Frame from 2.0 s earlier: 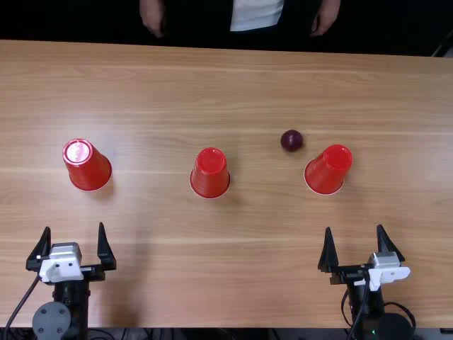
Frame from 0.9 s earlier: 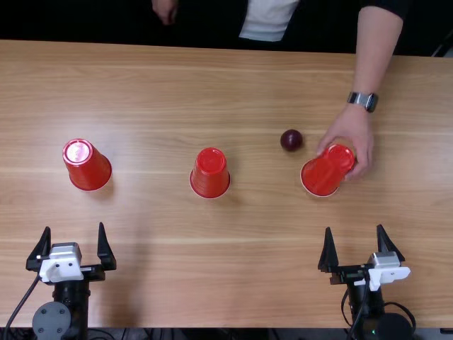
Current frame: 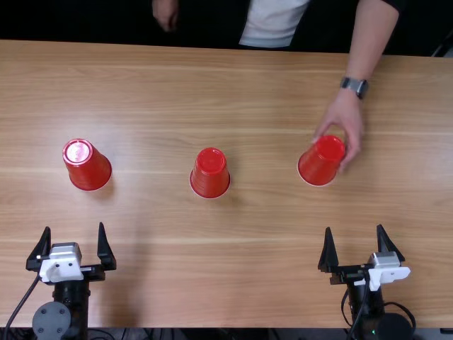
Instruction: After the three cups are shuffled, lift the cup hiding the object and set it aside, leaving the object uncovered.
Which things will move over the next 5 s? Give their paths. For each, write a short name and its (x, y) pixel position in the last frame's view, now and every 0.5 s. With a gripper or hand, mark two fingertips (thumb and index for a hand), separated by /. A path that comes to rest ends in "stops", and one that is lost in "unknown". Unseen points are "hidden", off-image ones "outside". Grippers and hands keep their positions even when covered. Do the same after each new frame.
red plastic cup: (321, 161) (326, 171) (326, 171) (284, 170) (241, 168) (207, 167) (206, 170) (180, 166) (137, 157) (101, 152) (94, 159)
red plastic cup: (210, 174) (210, 174) (210, 174) (249, 173) (289, 173) (320, 172) (318, 169) stops
red plastic cup: (87, 165) (87, 165) (87, 165) (87, 165) (87, 165) (87, 165) (87, 165) (119, 168) (171, 173) (212, 175) (208, 167)
hand on the left: (175, 24)/(168, 31) (175, 23)/(169, 30) (173, 34)/(168, 41) (218, 74)/(223, 85) (262, 113)/(277, 129) (283, 134)/(304, 152) (213, 80)/(223, 93) (184, 83)/(194, 95) (183, 124)/(201, 138) (180, 153)/(204, 169) (162, 89)/(180, 102)
hand on the right: (314, 141)/(341, 170) (320, 146)/(346, 178) (315, 78)/(316, 93) (276, 101)/(275, 112) (237, 124)/(235, 132) (217, 133)/(215, 139) (277, 84)/(277, 98) (251, 80)/(250, 95) (166, 106)/(163, 116) (96, 129)/(91, 135) (149, 95)/(149, 102)

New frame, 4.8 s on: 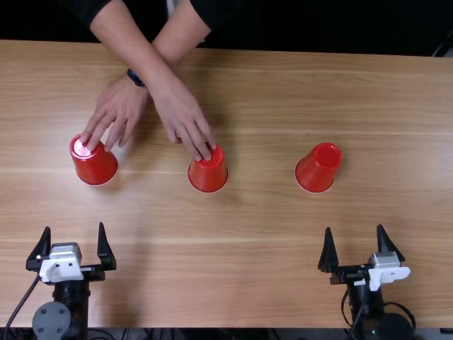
hand on the left: (176, 142)/(199, 159) (145, 18)/(155, 25) (164, 16)/(158, 21) (180, 8)/(176, 14) (160, 20)/(158, 26) stops
hand on the right: (88, 135)/(82, 141) (237, 42)/(244, 50) (329, 21)/(326, 28) (338, 41)/(337, 47) (311, 42)/(308, 47) (310, 41)/(307, 47) (310, 39)/(308, 45) (310, 37)/(308, 43) stops
robot's left gripper: (51, 227)/(102, 223) (51, 227)/(102, 223) (51, 227)/(102, 223) (51, 227)/(102, 223) (64, 224)/(114, 226) (51, 222)/(106, 224) (19, 222)/(81, 219) (9, 235)/(73, 229) (12, 254)/(75, 249) (14, 246)/(77, 241) (23, 187)/(82, 183)
robot's right gripper: (329, 227)/(378, 224) (329, 227)/(378, 224) (329, 227)/(378, 224) (329, 227)/(378, 224) (330, 227)/(380, 223) (349, 230)/(406, 227) (363, 225)/(425, 222) (360, 229)/(419, 225) (349, 243)/(403, 239) (343, 242)/(396, 238) (341, 241)/(394, 237)

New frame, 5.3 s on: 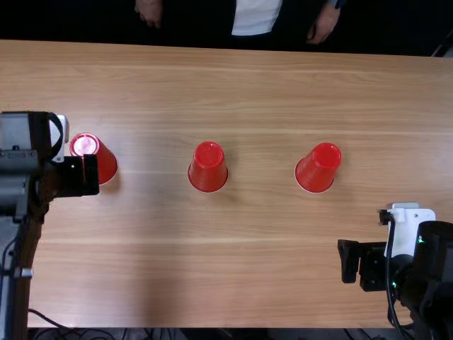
red plastic cup: (94, 159) (94, 159) (94, 159) (94, 159) (94, 159) (95, 160) (90, 156) (73, 150) (41, 176) (42, 194) (45, 206)
robot's left gripper: (35, 172)/(89, 169) (51, 162)/(100, 158) (63, 158)/(109, 155) (67, 155)/(111, 152) (68, 156)/(112, 153) (76, 156)/(104, 153) (73, 150)/(100, 148) (48, 150)/(79, 144) (20, 188)/(50, 179) (19, 201)/(47, 191) (22, 208)/(55, 196)

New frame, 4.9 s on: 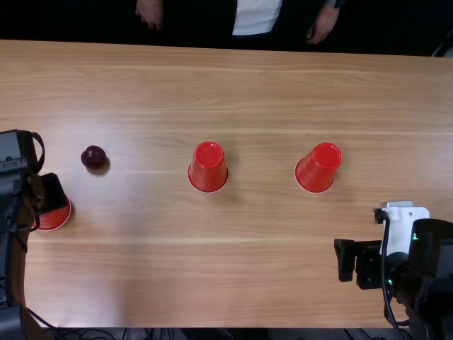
robot's left gripper: (23, 206)/(52, 196) (19, 211)/(59, 196) (3, 211)/(51, 191) (42, 225)/(95, 216) (41, 239)/(95, 230) (46, 261)/(98, 252) (53, 283)/(102, 274) (47, 273)/(95, 261) (39, 232)/(88, 223) (58, 226)/(106, 224) (58, 226)/(106, 224)
robot's right gripper: (335, 241)/(387, 236) (335, 241)/(386, 236) (335, 242)/(386, 237) (335, 243)/(386, 238) (334, 244)/(385, 239) (332, 260)/(383, 253) (335, 287)/(387, 280) (334, 284)/(385, 278) (356, 230)/(415, 229) (336, 224)/(388, 223) (333, 225)/(383, 224)

